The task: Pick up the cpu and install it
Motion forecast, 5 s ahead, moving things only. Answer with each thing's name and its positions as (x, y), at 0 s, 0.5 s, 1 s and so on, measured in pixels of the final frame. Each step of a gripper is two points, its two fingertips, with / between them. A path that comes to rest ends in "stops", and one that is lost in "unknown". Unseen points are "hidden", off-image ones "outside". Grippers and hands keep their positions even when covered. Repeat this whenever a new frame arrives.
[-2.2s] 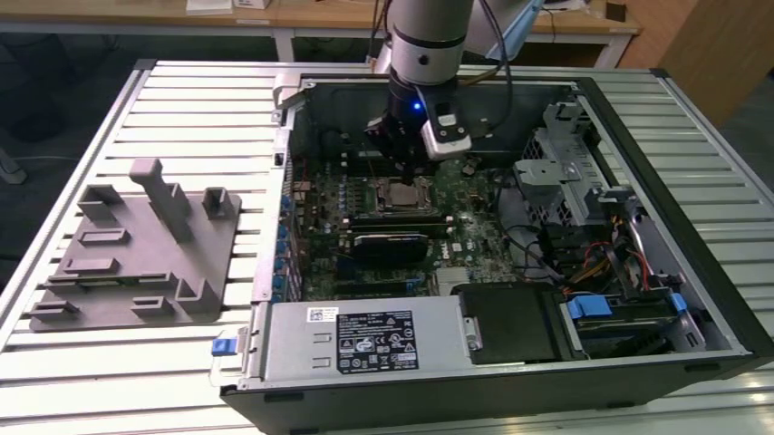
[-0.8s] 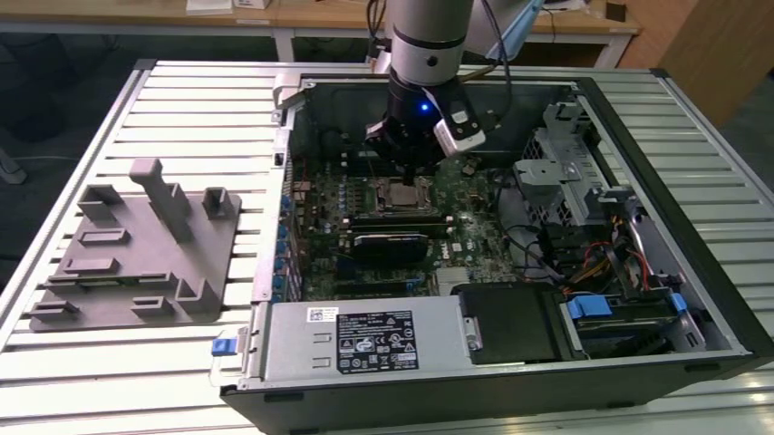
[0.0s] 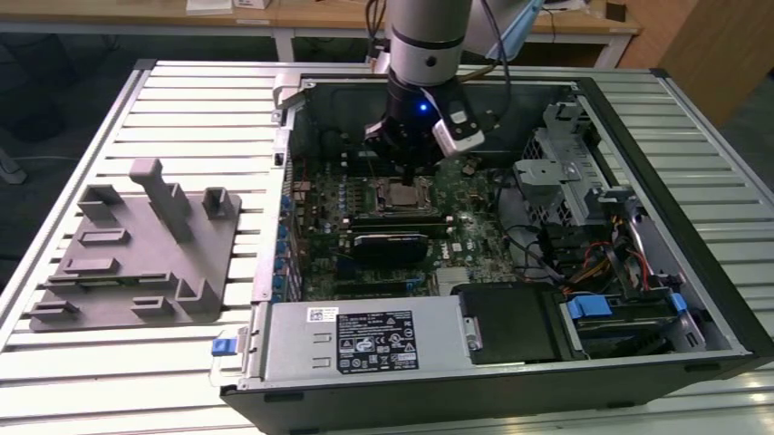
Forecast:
gripper: (408, 185)/(407, 185) (406, 185)/(406, 185) (406, 188)/(405, 188) (403, 189)/(403, 189) (400, 191)/(400, 191) (397, 193)/(397, 193) (395, 195)/(395, 195) (392, 196)/(392, 196) stops

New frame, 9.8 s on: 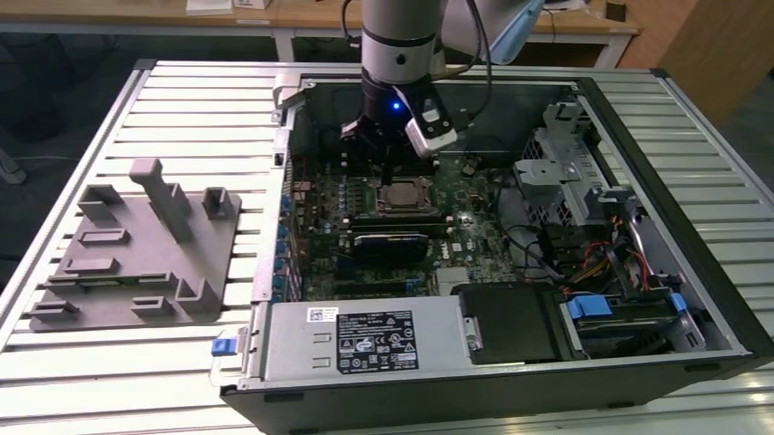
gripper: (387, 184)/(387, 184) (392, 184)/(392, 184) (402, 184)/(401, 184) (410, 183)/(410, 183) (412, 182)/(411, 182) (412, 177)/(412, 177) (413, 175)/(412, 175) (413, 175)/(412, 175) (413, 175)/(412, 175) (411, 175)/(410, 175) (405, 175)/(405, 175)

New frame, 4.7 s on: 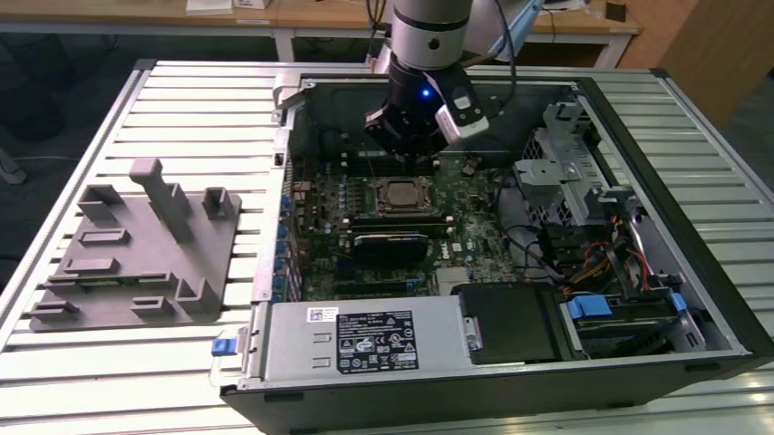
gripper: (409, 175)/(408, 175) (403, 175)/(402, 175) (396, 175)/(396, 175) (388, 176)/(388, 176) (379, 176)/(379, 176) (370, 176)/(370, 176) (362, 176)/(361, 176) (359, 176)/(358, 176) (359, 176)/(358, 176) (358, 173)/(358, 173) (358, 169)/(358, 169)

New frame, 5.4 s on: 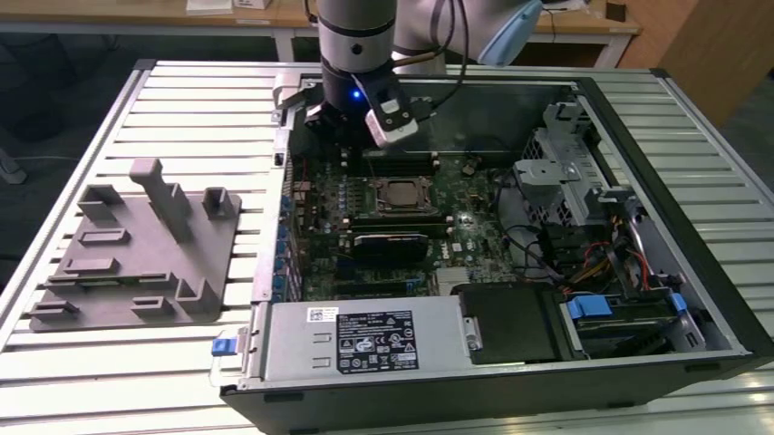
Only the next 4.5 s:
thin metal CPU socket lever: (370, 167) (370, 167) (370, 167) (370, 167) (370, 167) (370, 167) (372, 165) (376, 164) (384, 165) (397, 169)
gripper: (358, 166)/(357, 166) (357, 162)/(357, 162) (357, 157)/(357, 157) (357, 154)/(357, 154) (357, 153)/(357, 153) (359, 153)/(359, 153) (365, 152)/(365, 152) (372, 152)/(371, 152) (378, 152)/(378, 152) (383, 152)/(383, 152)

